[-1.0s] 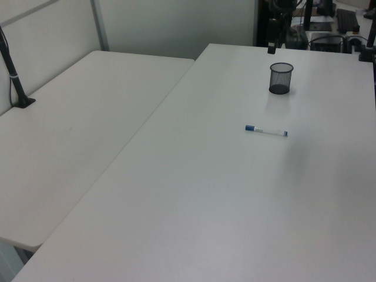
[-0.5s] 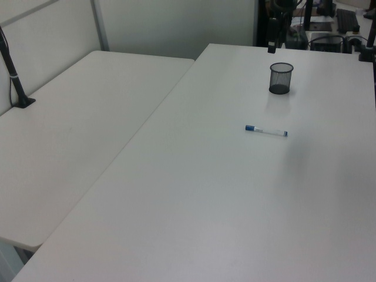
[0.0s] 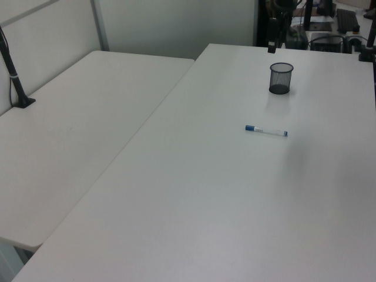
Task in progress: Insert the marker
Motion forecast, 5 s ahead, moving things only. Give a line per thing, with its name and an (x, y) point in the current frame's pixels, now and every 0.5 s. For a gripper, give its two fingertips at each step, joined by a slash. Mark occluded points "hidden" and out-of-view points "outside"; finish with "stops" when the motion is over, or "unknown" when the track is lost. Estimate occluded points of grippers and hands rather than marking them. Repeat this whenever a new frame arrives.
white marker with blue cap: (266, 131) (266, 131) (266, 131) (266, 131) (266, 131) (266, 131) (266, 131) (264, 117) (275, 68) (280, 55) (279, 48)
gripper: (281, 43)/(271, 52) (279, 43)/(273, 53) (277, 52)/(276, 63) (265, 80)/(263, 92) (257, 104)/(252, 116) (258, 120)/(254, 130) (253, 127)/(250, 132) (249, 114)/(247, 116) (261, 63)/(260, 64) (269, 46)/(267, 48) (269, 38)/(267, 40)

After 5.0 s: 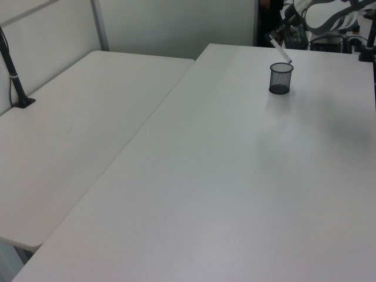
white marker with blue cap: (279, 48) (276, 55) (276, 58) (276, 65) (278, 74) stops
gripper: (269, 38)/(267, 40) (268, 44)/(266, 46) (267, 46)/(265, 48) (267, 51)/(264, 53) (271, 43)/(261, 50) (274, 29)/(261, 37) (278, 26)/(268, 32) (286, 27)/(274, 32) (279, 40)/(267, 50) (278, 41)/(269, 54) (276, 38)/(266, 48)

